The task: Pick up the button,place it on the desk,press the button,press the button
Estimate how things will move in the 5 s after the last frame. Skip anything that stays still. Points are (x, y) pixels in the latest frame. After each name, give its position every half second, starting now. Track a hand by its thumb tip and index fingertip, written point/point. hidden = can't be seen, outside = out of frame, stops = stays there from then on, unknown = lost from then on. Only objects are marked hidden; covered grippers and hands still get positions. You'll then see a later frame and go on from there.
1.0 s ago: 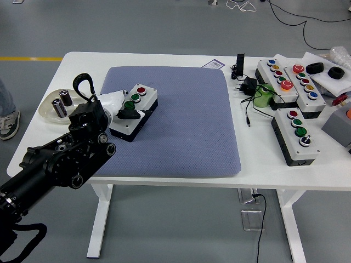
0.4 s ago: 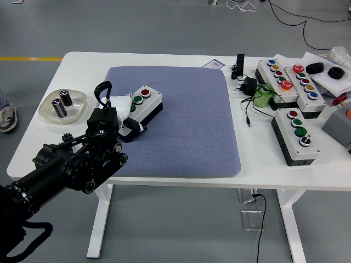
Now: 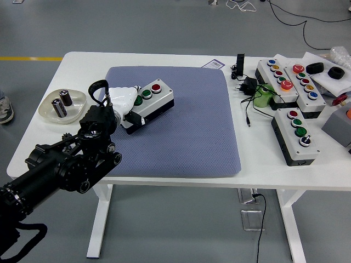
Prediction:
grey control box with buttons: (145, 106) (180, 121) (177, 131) (174, 131) stops
left robot hand: (148, 122)/(140, 88) (173, 138)/(183, 102) (170, 146)/(184, 112) (169, 141)/(177, 102) (177, 104)/(177, 56) (170, 115)/(181, 101) (169, 127)/(183, 115) (170, 130)/(181, 119) (174, 134)/(186, 120) (185, 129)/(197, 117) (182, 133)/(193, 120)

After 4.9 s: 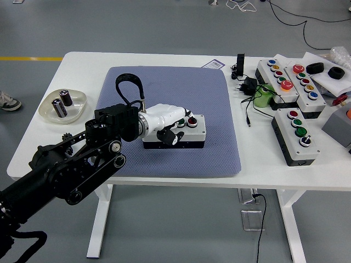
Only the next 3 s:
left robot hand: (183, 133)/(193, 120) (180, 130)/(192, 119) (161, 67)/(166, 47) (95, 31)/(93, 27) (52, 43)/(63, 47) (53, 45)/(65, 49) (48, 47)/(60, 51)

